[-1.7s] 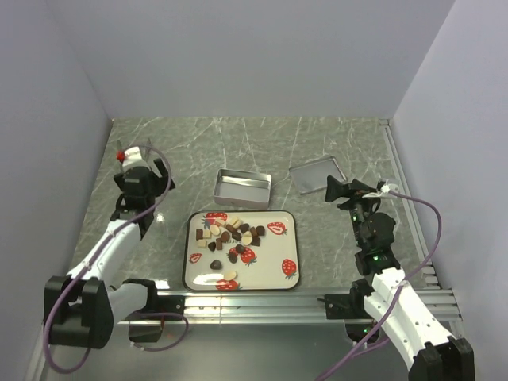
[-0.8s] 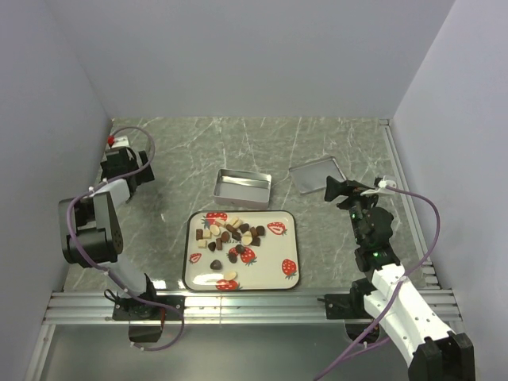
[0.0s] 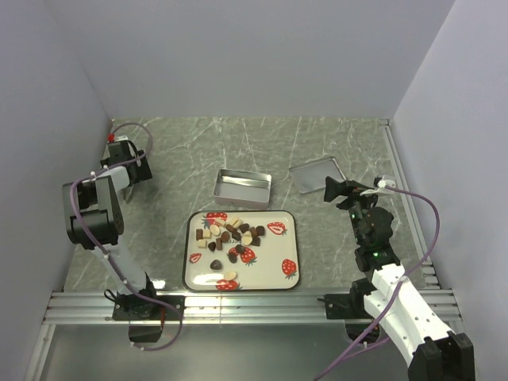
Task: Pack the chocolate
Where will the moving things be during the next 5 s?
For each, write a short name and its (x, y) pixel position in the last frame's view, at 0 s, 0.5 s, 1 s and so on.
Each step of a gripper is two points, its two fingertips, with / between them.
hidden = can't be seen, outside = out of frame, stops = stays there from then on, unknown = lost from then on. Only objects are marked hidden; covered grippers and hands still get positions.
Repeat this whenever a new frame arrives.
metal tongs: (132, 168) (136, 169) (142, 169) (154, 172) (183, 180) (219, 211) (233, 237) (236, 248) (235, 251) (236, 249) (237, 247)
robot's left gripper: (120, 183)/(144, 176) (129, 183)/(142, 181) (138, 174)/(149, 172) (151, 181)/(161, 179) (180, 190)/(190, 190) (216, 222)/(225, 225) (224, 248)/(233, 252) (226, 264)/(235, 268) (224, 265)/(234, 269) (224, 262)/(234, 265) (224, 261)/(234, 264)

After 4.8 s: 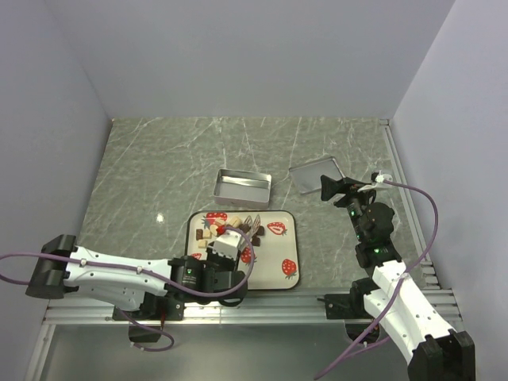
metal tongs: (237, 247) (237, 247) (240, 248) (240, 246) (218, 219) (187, 183) (185, 175) (183, 180) (185, 180) (194, 181) (206, 183)
robot's left gripper: (226, 259)/(235, 263) (224, 262)/(233, 266) (226, 263)/(235, 267) (227, 259)/(236, 263) (234, 241)/(242, 245) (185, 185)/(193, 184) (176, 184)/(186, 184) (174, 194)/(191, 197) (169, 185)/(190, 186) (176, 183)/(184, 183) (202, 193)/(210, 194)
robot's right gripper: (323, 175)/(345, 177) (323, 175)/(345, 177) (323, 175)/(345, 177) (323, 175)/(345, 177) (322, 176)/(344, 178) (321, 176)/(343, 178) (320, 177)/(341, 179) (319, 178)/(341, 179) (319, 178)/(340, 179) (316, 172)/(338, 174) (307, 169)/(328, 171)

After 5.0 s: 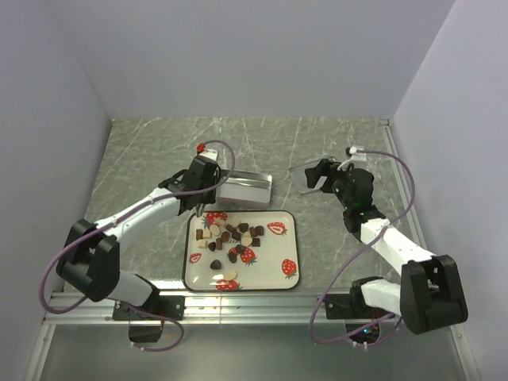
metal tongs: (206, 183) (203, 196) (213, 225) (221, 243) (225, 252) (229, 256) (233, 254) (235, 250) stops
robot's left gripper: (202, 193)/(210, 194) (191, 196)/(200, 198) (208, 226)/(216, 230) (216, 244)/(224, 250) (220, 252)/(228, 259) (223, 254)/(232, 261) (226, 253)/(235, 260) (227, 250)/(236, 257) (229, 247)/(240, 255) (228, 245)/(240, 254) (225, 246)/(236, 254)
robot's right gripper: (307, 169)/(328, 171) (313, 163)/(334, 163) (326, 176)/(349, 176) (332, 189)/(355, 192) stops

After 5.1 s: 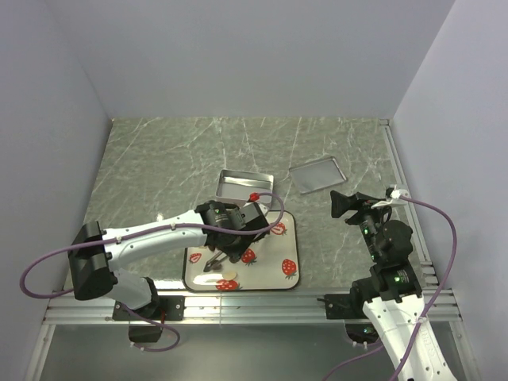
metal tongs: (235, 248) (240, 248) (240, 248) (239, 247) (238, 228) (237, 199) (236, 197) (237, 208) (240, 231) (240, 238) (242, 240)
robot's left gripper: (226, 246)/(237, 254) (232, 248)/(242, 256) (232, 248)/(242, 257) (233, 247)/(240, 252) (232, 236)/(238, 241) (234, 198)/(241, 201) (229, 197)/(241, 201) (231, 203)/(242, 208) (233, 227)/(244, 234) (237, 234)/(248, 241) (237, 237)/(248, 244)

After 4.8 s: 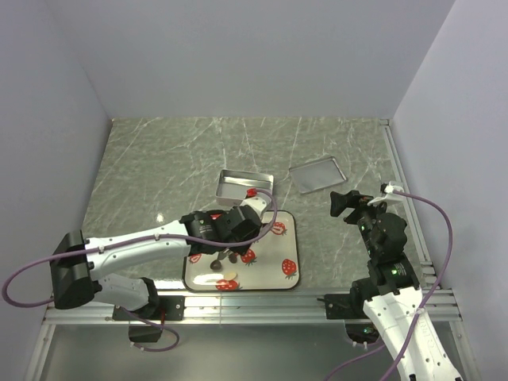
metal tongs: (241, 240) (243, 240) (242, 239) (241, 222) (236, 207) (235, 206) (239, 214) (235, 236) (235, 242) (235, 245) (234, 248)
square dark chocolate: (267, 226) (265, 226) hidden hidden hidden hidden hidden (247, 191) stops
robot's left gripper: (237, 236)/(248, 243) (238, 238)/(247, 244) (239, 237)/(245, 241) (236, 225)/(242, 228) (227, 199)/(236, 203) (225, 199)/(237, 203) (229, 211)/(241, 217) (226, 232)/(239, 237) (222, 240)/(235, 245) (225, 242)/(237, 247) (227, 246)/(236, 250)

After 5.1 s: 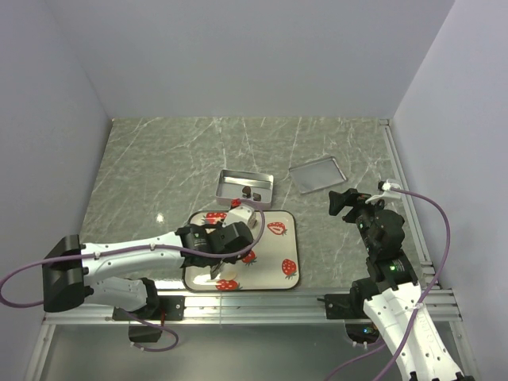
metal tongs: (234, 248) (236, 245) (239, 246) (243, 237) (243, 222) (237, 200) (233, 205) (232, 220) (229, 237) (230, 247) (229, 252)
oblong brown chocolate: (252, 224) hidden hidden hidden hidden hidden hidden hidden (248, 198) stops
robot's left gripper: (227, 246)/(235, 250) (230, 243)/(237, 247) (231, 244)/(239, 249) (233, 243)/(239, 246) (236, 209)/(242, 212) (230, 198)/(241, 203) (229, 202)/(239, 206) (225, 219)/(236, 224) (220, 234)/(231, 239) (222, 245)/(232, 251) (221, 251)/(231, 256)

